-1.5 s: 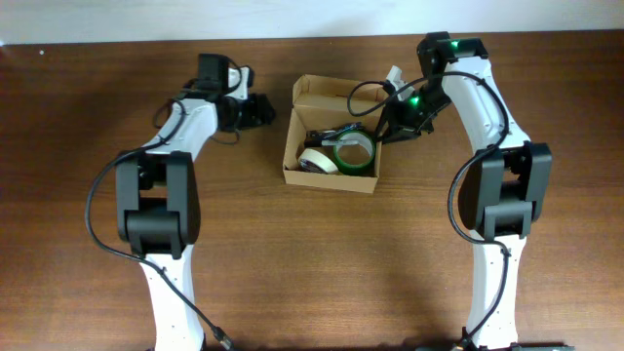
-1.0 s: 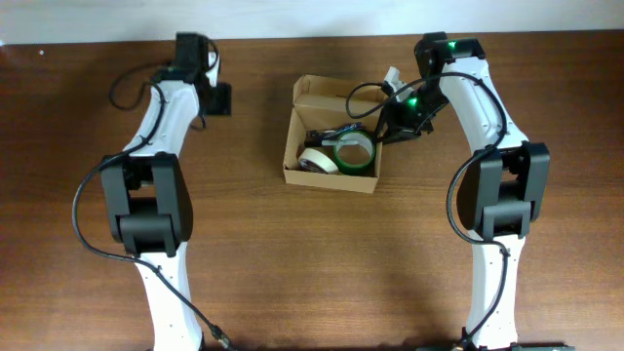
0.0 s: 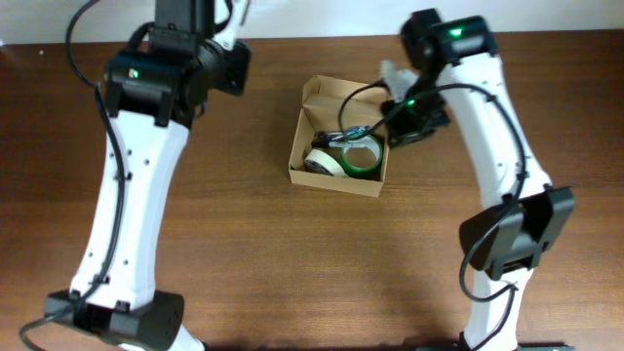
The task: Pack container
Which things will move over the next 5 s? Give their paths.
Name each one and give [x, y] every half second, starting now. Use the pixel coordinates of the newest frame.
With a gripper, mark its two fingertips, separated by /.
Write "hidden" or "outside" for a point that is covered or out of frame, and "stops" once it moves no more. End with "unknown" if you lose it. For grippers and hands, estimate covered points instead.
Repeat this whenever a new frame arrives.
cardboard box with hinged lid: [341, 137] [341, 137] [341, 137] [341, 137] [339, 139] [337, 142] [332, 145] [328, 151] [328, 153] stops
green tape roll: [361, 155] [361, 155] [361, 155] [360, 155] [358, 156] [355, 156] [353, 157] [352, 156] [352, 157] [351, 162] [344, 171]
white tape roll: [324, 164] [324, 164] [324, 164] [324, 164] [323, 168] [323, 171] [324, 176] [327, 182] [328, 184] [322, 183] [308, 185]
blue pen: [345, 133] [345, 133] [345, 133] [344, 133] [340, 135] [336, 136] [332, 139] hidden hidden [328, 145] [326, 150]
grey marker with black cap: [338, 144] [338, 144] [338, 144] [338, 145] [335, 147] [333, 150] [331, 153] hidden hidden [328, 161] [321, 164]
robot's left gripper: [229, 55]/[231, 55] [263, 104]/[263, 104] [301, 140]/[301, 140] [307, 158]/[307, 158] [307, 161]/[307, 161] [301, 178]/[301, 178] [302, 187]/[302, 187] [324, 202]/[324, 202] [315, 206]/[315, 206] [301, 201]/[301, 201] [277, 193]/[277, 193]
robot's right gripper: [390, 147]/[395, 145] [365, 129]/[365, 128] [385, 118]/[385, 118] [384, 118]/[384, 118] [384, 118]/[384, 118] [384, 118]/[384, 118] [385, 118]/[385, 118] stops

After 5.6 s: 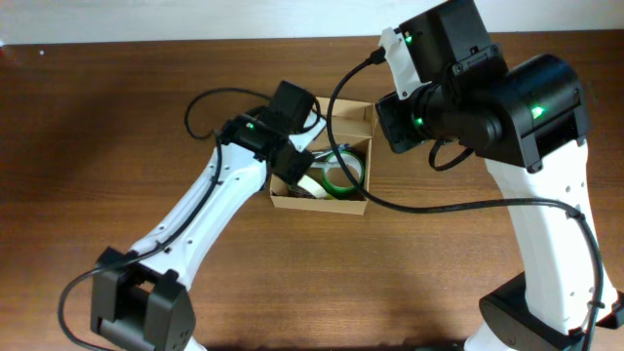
robot's left gripper: [281, 156]/[296, 166] [223, 131]/[242, 138] [230, 145]/[230, 145] [261, 129]/[261, 129] [261, 115]/[261, 115] [267, 116]/[267, 116] [270, 108]/[270, 108] [271, 113]/[271, 113] [276, 119]/[276, 119] [280, 120]/[280, 120] [288, 122]/[288, 122]
robot's right gripper: [384, 118]/[401, 110] [414, 113]/[451, 102] [449, 142]/[449, 142] [409, 128]/[410, 128] [400, 147]/[400, 147] [399, 131]/[399, 131] [401, 114]/[401, 114] [396, 128]/[396, 128] [390, 142]/[390, 142] [375, 142]/[375, 142] [361, 141]/[361, 142]

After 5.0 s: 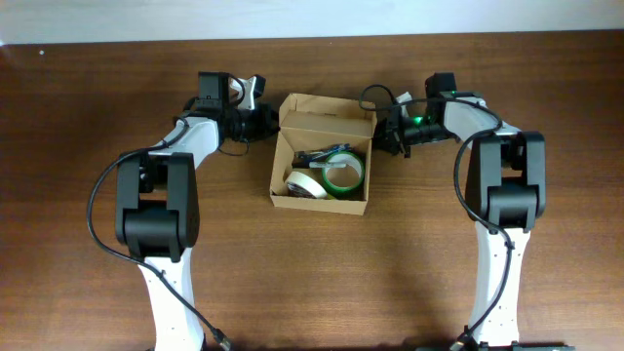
cardboard box with hinged lid: [323, 154] [325, 147] [319, 152] [314, 158] [311, 162] [311, 163] [312, 163] stops
green tape roll: [342, 173] [342, 173] [336, 177] [329, 182] stops
white tape roll: [305, 186] [305, 186] [297, 188] [289, 190] stops
blue pen: [326, 151] [326, 151] [321, 155] [317, 159] stops
grey marker with black cap: [320, 165] [320, 165] [313, 168] [307, 172] [303, 174] [303, 174] [304, 174] [303, 181] [302, 190] stops
robot's left gripper: [288, 122]/[288, 122] [291, 115]/[291, 115] [294, 107]/[294, 107] [275, 99]/[275, 99] [277, 97]/[277, 97] [268, 114]/[268, 114] [283, 127]/[283, 127] [292, 126]/[292, 126] [294, 113]/[294, 113] [294, 113]/[294, 113] [284, 111]/[284, 111]
robot's right gripper: [361, 141]/[361, 142] [358, 137]/[358, 138] [358, 140]/[358, 141] [365, 148]/[366, 149] [370, 151]/[371, 152] [379, 153]/[380, 154] [381, 153]/[383, 154] [382, 154]/[384, 156] [383, 156]/[385, 157] [381, 154]/[389, 159] [380, 149]/[390, 156]

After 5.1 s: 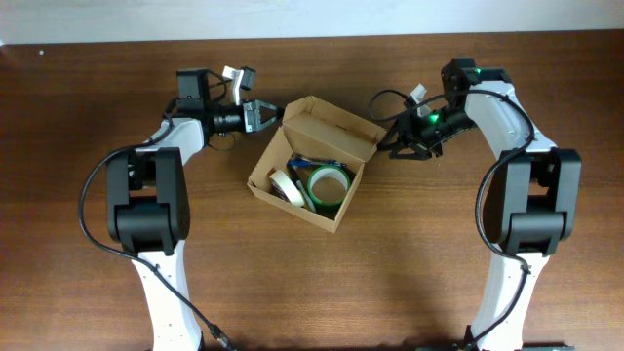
robot's left gripper: [284, 112]/[284, 112] [270, 111]/[270, 111] [230, 118]/[252, 115] [200, 89]/[235, 98] outside/[203, 0] outside/[203, 11] outside/[212, 22] [145, 5]/[212, 42] [148, 16]/[213, 52] [148, 18]/[213, 54] [149, 23]/[213, 58]
robot's right gripper: [380, 149]/[390, 156] [386, 133]/[398, 144] [381, 117]/[406, 143] [382, 119]/[408, 145] [392, 134]/[423, 158] [439, 89]/[471, 102] [438, 140]/[438, 140] [375, 187]/[375, 187] [366, 182]/[366, 182] [360, 170]/[360, 170] [357, 155]/[357, 155]

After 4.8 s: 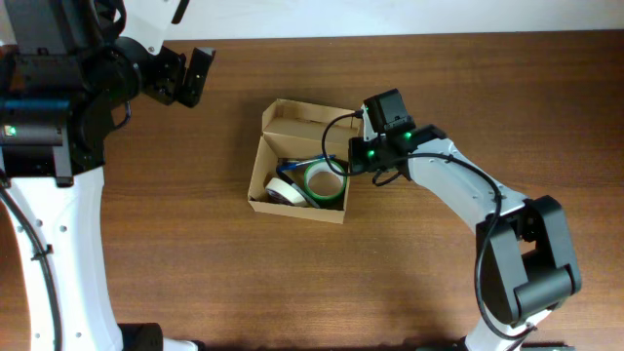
robot's left gripper: [148, 19]/[213, 55] [149, 24]/[214, 59] [150, 25]/[214, 61] [150, 28]/[214, 63] [151, 29]/[214, 64] [152, 36]/[215, 70] [153, 38]/[215, 72] stops
robot's right gripper: [356, 159]/[356, 159] [361, 146]/[361, 146] [358, 138]/[358, 138] [364, 144]/[370, 145] [380, 110]/[400, 126] [378, 83]/[386, 115] [370, 102]/[373, 138] [371, 97]/[371, 133] [360, 97]/[361, 134] [350, 101]/[352, 138] [342, 103]/[346, 137]

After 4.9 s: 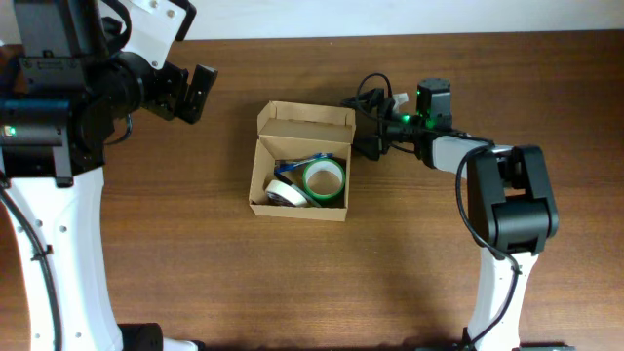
cardboard box with hinged lid: [303, 161] [302, 155] [302, 148] [299, 146] [299, 160] [298, 174] [297, 179] stops
robot's left gripper: [154, 42]/[215, 76] [154, 42]/[215, 76] [154, 41]/[215, 76] [154, 41]/[215, 77] [154, 41]/[215, 77] [153, 41]/[214, 77] [152, 29]/[209, 63] [177, 44]/[184, 49] [193, 100]/[193, 100] [177, 85]/[177, 85] [157, 105]/[157, 105]
robot's right gripper: [342, 105]/[346, 140] [341, 98]/[345, 127] [339, 102]/[341, 124] [341, 103]/[338, 115] [344, 110]/[339, 123] [309, 131]/[305, 143] [293, 144]/[289, 152] [307, 165]/[305, 163] [307, 158]/[307, 158] [327, 136]/[327, 136] [398, 14]/[398, 14]

